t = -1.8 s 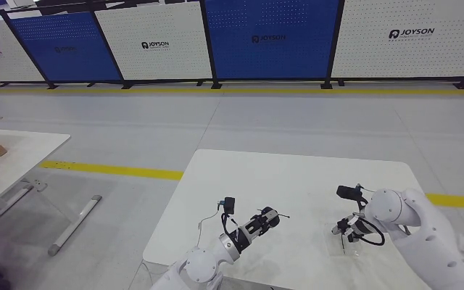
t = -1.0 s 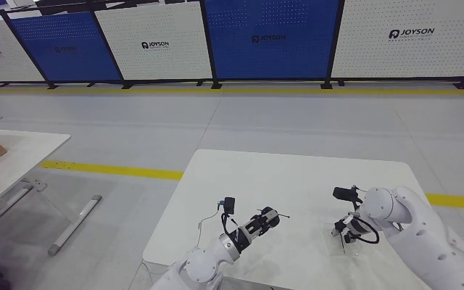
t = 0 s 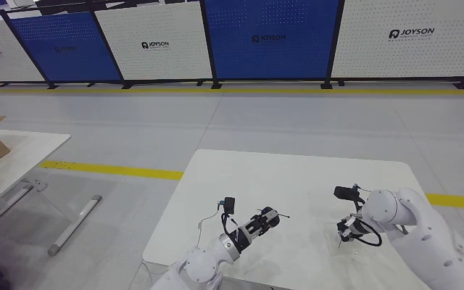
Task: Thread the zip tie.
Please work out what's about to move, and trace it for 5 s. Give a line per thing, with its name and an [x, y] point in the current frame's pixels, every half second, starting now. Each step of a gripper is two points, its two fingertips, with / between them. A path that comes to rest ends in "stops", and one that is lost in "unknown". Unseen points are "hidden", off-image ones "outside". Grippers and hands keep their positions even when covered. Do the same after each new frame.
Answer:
black zip tie: [273, 213] [273, 213] [273, 213] [273, 213] [273, 213] [276, 214] [277, 215] [277, 215] [277, 210] [278, 202] [277, 198]
black zip tie: [342, 236] [343, 233] [343, 231] [343, 226] [343, 220] [344, 211] [344, 207] [343, 201] [344, 198] stops
robot's left gripper: [277, 209]/[277, 209] [277, 209]/[277, 209] [277, 209]/[277, 209] [277, 209]/[277, 209] [277, 209]/[277, 209] [281, 213]/[281, 212] [281, 212]/[282, 212] [281, 212]/[282, 212] [291, 210]/[291, 210] [288, 202]/[288, 202] [284, 196]/[284, 196]
robot's right gripper: [339, 234]/[339, 234] [342, 229]/[343, 229] [342, 231]/[342, 231] [340, 221]/[341, 221] [339, 214]/[339, 214] [340, 211]/[340, 211] [341, 203]/[342, 203] [342, 192]/[342, 192] stops

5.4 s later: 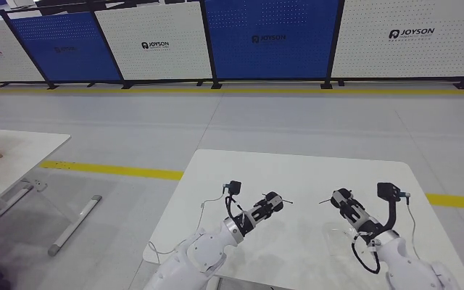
black zip tie: [336, 197] [334, 199] [325, 201] [325, 201] [326, 202] [326, 203] [327, 203] [327, 206] [325, 207] stops
robot's right gripper: [333, 192]/[333, 192] [330, 193]/[330, 193] [322, 195]/[322, 195] [322, 195]/[322, 195] [323, 196]/[323, 196] [323, 196]/[323, 196] [324, 196]/[324, 196] [326, 198]/[326, 198] [322, 201]/[323, 201] stops

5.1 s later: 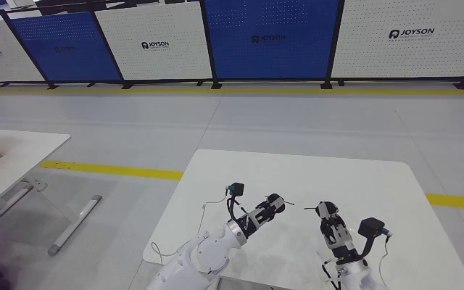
black zip tie: [321, 208] [322, 211] [322, 214] [321, 217] [319, 218] [317, 216] [315, 214] [310, 211] [307, 210] stops
robot's right gripper: [320, 201]/[320, 201] [319, 201]/[319, 201] [322, 204]/[322, 204] [322, 208]/[322, 208] [318, 211]/[318, 211] [317, 210]/[317, 210] [314, 208]/[314, 208] [308, 205]/[308, 205] [305, 204]/[305, 204] stops

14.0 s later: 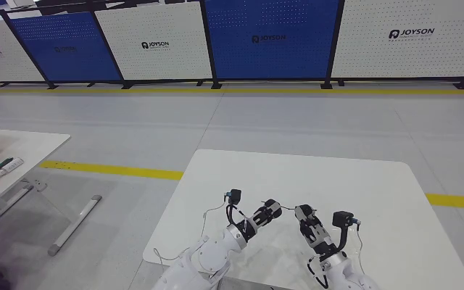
robot's left gripper: [280, 202]/[280, 202] [280, 201]/[280, 201] [281, 202]/[281, 202] [280, 201]/[280, 201] [279, 201]/[280, 201] [281, 203]/[281, 202] [278, 204]/[284, 201] [284, 207]/[289, 206] stops

